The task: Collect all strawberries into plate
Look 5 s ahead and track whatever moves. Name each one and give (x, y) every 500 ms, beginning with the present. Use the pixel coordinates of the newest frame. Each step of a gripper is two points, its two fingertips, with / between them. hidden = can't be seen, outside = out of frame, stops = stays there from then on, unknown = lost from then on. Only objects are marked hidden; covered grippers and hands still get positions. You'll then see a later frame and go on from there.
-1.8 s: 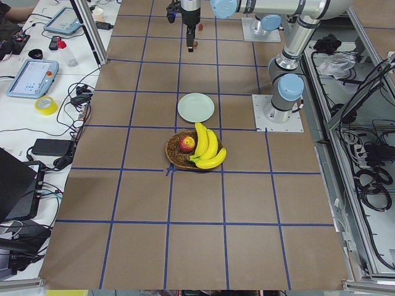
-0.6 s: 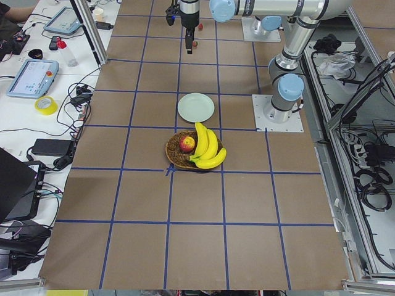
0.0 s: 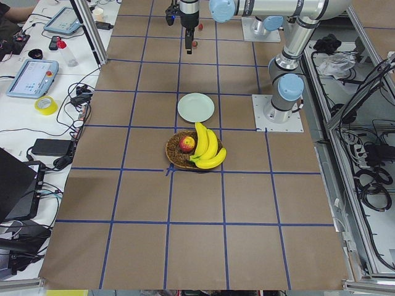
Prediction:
red strawberry: (194, 44) (194, 44) (194, 44) (194, 44) (194, 44) (195, 49) (195, 56) (195, 65) (195, 76) (199, 79) (203, 82)
robot's right gripper: (191, 14)/(194, 5) (195, 35)/(202, 27) (192, 43)/(201, 36) (190, 47)/(198, 41) (192, 48)/(198, 43) (193, 47)/(196, 45) (194, 54)/(196, 52) (194, 70)/(197, 68) (194, 79)/(197, 77) (193, 77)/(199, 71) (185, 56)/(191, 49)

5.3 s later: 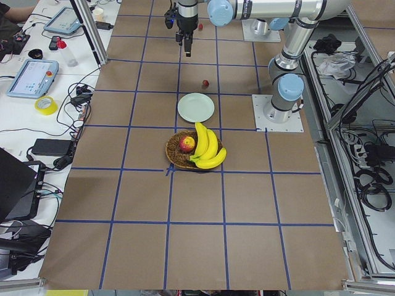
robot's right gripper: (181, 46)/(187, 37) (182, 42)/(188, 33) (185, 44)/(191, 36) (187, 46)/(191, 39) (188, 45)/(190, 42) (190, 54)/(191, 51) (193, 72)/(194, 69) (192, 78)/(194, 75) (191, 68)/(196, 60) (187, 42)/(192, 34) (189, 31)/(193, 21)

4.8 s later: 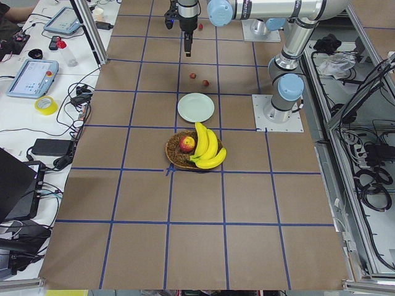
red strawberry: (200, 27) (200, 27) (200, 27) (199, 28) (198, 30) (197, 33) (199, 48) (201, 64) (202, 71) stops
robot's right gripper: (186, 35)/(192, 26) (194, 28)/(196, 18) (200, 27)/(201, 19) (200, 32)/(202, 24) (201, 31)/(201, 28) (197, 35)/(198, 32) (197, 53)/(198, 50) (201, 68)/(202, 65) (203, 76)/(204, 73) (199, 69)/(203, 62) (191, 32)/(196, 24)

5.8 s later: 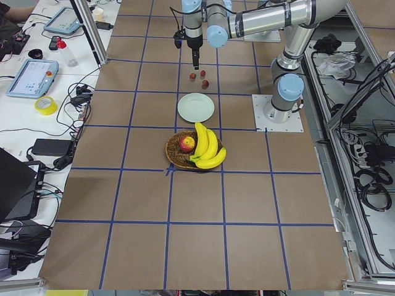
red strawberry: (206, 84) (206, 84) (206, 84) (206, 84) (206, 84) (206, 84) (206, 84) (200, 83) (196, 89) (194, 100) (192, 110)
robot's left gripper: (197, 70)/(197, 58) (203, 70)/(203, 59) (203, 78)/(203, 69) (203, 84)/(204, 75) (204, 86)/(205, 77) (205, 87)/(205, 78) (205, 86)/(205, 81) (200, 86)/(200, 82) (191, 88)/(190, 84) (193, 105)/(193, 101) (193, 114)/(192, 109)

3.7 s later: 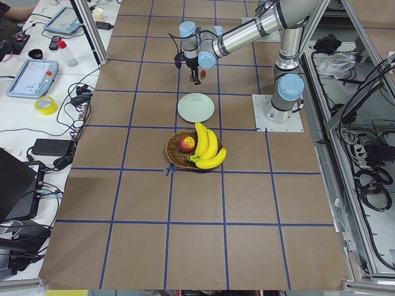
red strawberry: (197, 82) (196, 93) (194, 103) (192, 114) stops
robot's left gripper: (196, 85)/(196, 81) (190, 94)/(190, 90) (194, 109)/(193, 104) (192, 115)/(192, 110) (187, 115)/(187, 103) (183, 101)/(182, 89) (187, 86)/(185, 75) (190, 82)/(188, 70) (193, 82)/(191, 70) (193, 80)/(193, 74) (188, 78)/(188, 74)

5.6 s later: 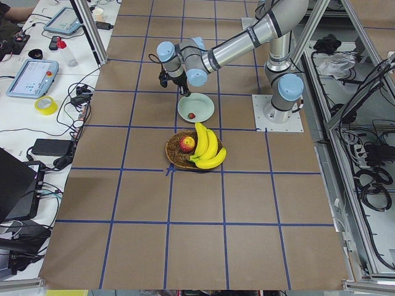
red strawberry: (188, 94) (196, 102) (204, 111) stops
red strawberry: hidden hidden hidden hidden hidden (202, 73) (203, 74) (201, 72) (197, 71) (191, 82) (186, 94)
robot's left gripper: (188, 96)/(187, 92) (194, 110)/(193, 102) (188, 99)/(187, 87) (191, 79)/(189, 67) (197, 73)/(194, 63) (203, 78)/(200, 67) (205, 78)/(202, 70) (204, 77)/(203, 72) (199, 74)/(198, 70) (187, 81)/(186, 77) (188, 99)/(188, 95)

